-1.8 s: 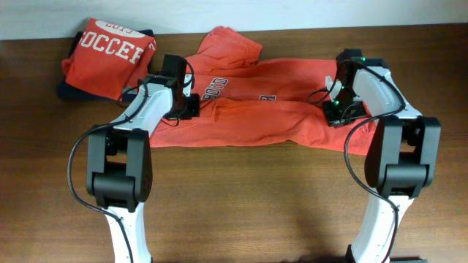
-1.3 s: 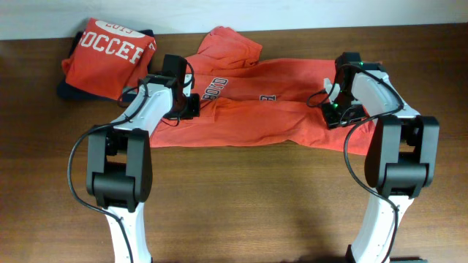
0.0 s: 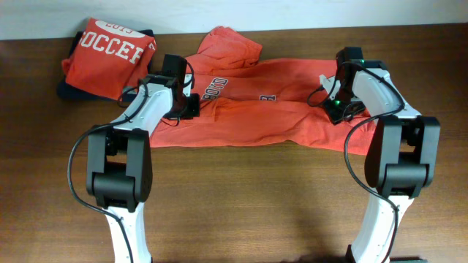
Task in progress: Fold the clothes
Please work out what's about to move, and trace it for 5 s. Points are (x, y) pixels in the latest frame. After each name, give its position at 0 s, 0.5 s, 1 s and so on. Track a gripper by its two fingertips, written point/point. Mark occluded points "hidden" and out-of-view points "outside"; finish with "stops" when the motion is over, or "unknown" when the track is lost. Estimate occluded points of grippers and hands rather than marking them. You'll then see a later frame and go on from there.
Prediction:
robot's left gripper: (190, 114)/(192, 113) (190, 114)/(192, 114) (190, 114)/(192, 113) (190, 114)/(192, 113) (190, 114)/(191, 113) (189, 114)/(191, 114) (189, 114)/(191, 114) (189, 114)/(191, 114) (190, 114)/(190, 114) (174, 82)/(176, 82) (127, 117)/(145, 111)
robot's right gripper: (332, 121)/(345, 115) (333, 119)/(344, 114) (335, 118)/(342, 115) (342, 110)/(342, 110) (340, 98)/(346, 95) (347, 91)/(356, 88) (349, 119)/(349, 119) (362, 111)/(362, 111) (377, 97)/(386, 98) (383, 110)/(397, 114) (383, 133)/(404, 145)

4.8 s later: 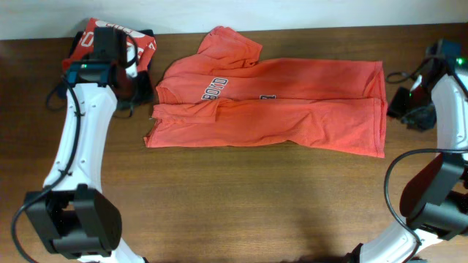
red-orange T-shirt with BOYD lettering: (266, 102) (266, 102) (273, 106) (287, 113) (291, 115) stops
robot's left gripper: (136, 100)/(150, 96) (129, 125)/(147, 118) (134, 139)/(151, 133) (139, 153)/(156, 146) (149, 155)/(159, 151) (165, 156)/(180, 149) (168, 163)/(184, 157) (170, 163)/(180, 159) (168, 161)/(183, 155) (162, 159)/(178, 153) (174, 158)/(183, 156)
robot's right gripper: (391, 120)/(407, 128) (368, 146)/(390, 159) (379, 154)/(379, 155) (409, 168)/(409, 169) (399, 159)/(417, 174) (405, 128)/(427, 149) (402, 126)/(428, 150) stops

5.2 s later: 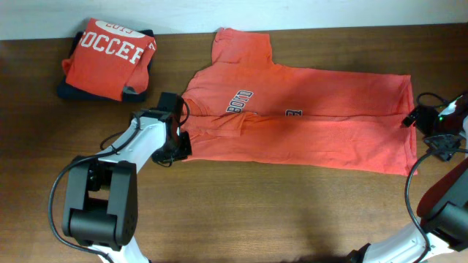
red-orange T-shirt with BOYD lettering: (291, 115) (290, 115) (290, 115) (290, 115) (288, 118) (283, 123) stops
robot's left gripper: (173, 158)/(181, 157) (172, 169)/(179, 168) (167, 169)/(183, 166) (162, 153)/(185, 150) (173, 166)/(176, 166) (170, 181)/(173, 180) (170, 149)/(178, 148) (163, 74)/(193, 69) (174, 27)/(203, 23) (188, 49)/(211, 48) (189, 59)/(211, 60)

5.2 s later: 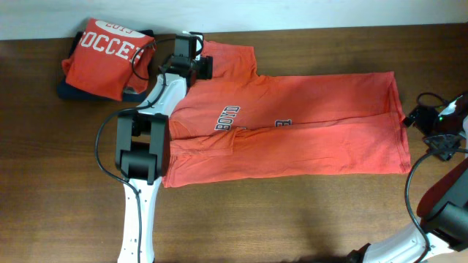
robot's left gripper: (186, 62)/(208, 64) (183, 62)/(206, 64) (189, 49)/(211, 51) (191, 56)/(211, 58) (195, 57)/(204, 58) (199, 57)/(199, 57) (200, 48)/(200, 48) (203, 49)/(203, 49) (203, 51)/(203, 51) (200, 55)/(201, 55) (199, 56)/(200, 56)
robot's right gripper: (402, 125)/(428, 150) (402, 125)/(428, 150) (402, 125)/(428, 150) (402, 126)/(428, 150) (402, 125)/(428, 150) (402, 126)/(428, 150) (406, 119)/(431, 143) (404, 81)/(431, 97) (383, 56)/(417, 61) (372, 75)/(403, 79) (375, 79)/(396, 82)

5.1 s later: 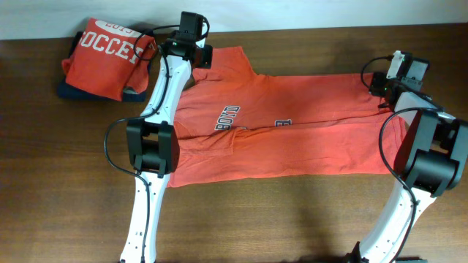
red-orange T-shirt with BOYD lettering: (282, 124) (282, 124) (282, 124) (283, 124) (283, 124) (283, 126) (281, 131) (278, 136) (280, 146) stops
robot's left gripper: (199, 56)/(200, 56) (199, 56)/(200, 56) (199, 57)/(200, 57) (199, 60)/(199, 60) (200, 59)/(200, 59) (196, 64)/(196, 64) (187, 71)/(187, 71) (188, 69)/(188, 69) (182, 115)/(182, 115) (181, 145)/(181, 145) (177, 152)/(177, 152)
robot's right gripper: (375, 79)/(396, 82) (374, 76)/(398, 79) (378, 76)/(393, 79) (387, 79)/(387, 79) (388, 80)/(388, 80) (407, 78)/(407, 78) (408, 98)/(409, 98) (400, 119)/(400, 119) (407, 126)/(407, 126) (415, 131)/(415, 132) (410, 143)/(411, 143)

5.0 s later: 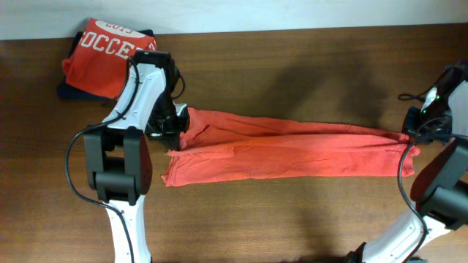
robot's left gripper: (177, 152)/(177, 152) (177, 164)/(177, 164) (163, 166)/(184, 166) (171, 133)/(190, 131) (195, 128)/(202, 128) (204, 135)/(209, 135) (205, 132)/(210, 133) stops
robot's right gripper: (410, 143)/(411, 143) (405, 153)/(405, 153) (390, 147)/(414, 158) (393, 110)/(409, 117) (378, 136)/(378, 136) (327, 120)/(328, 120) (272, 122)/(272, 122) (256, 136)/(257, 136) (258, 154)/(258, 154) (259, 160)/(259, 160) (252, 142)/(252, 142)

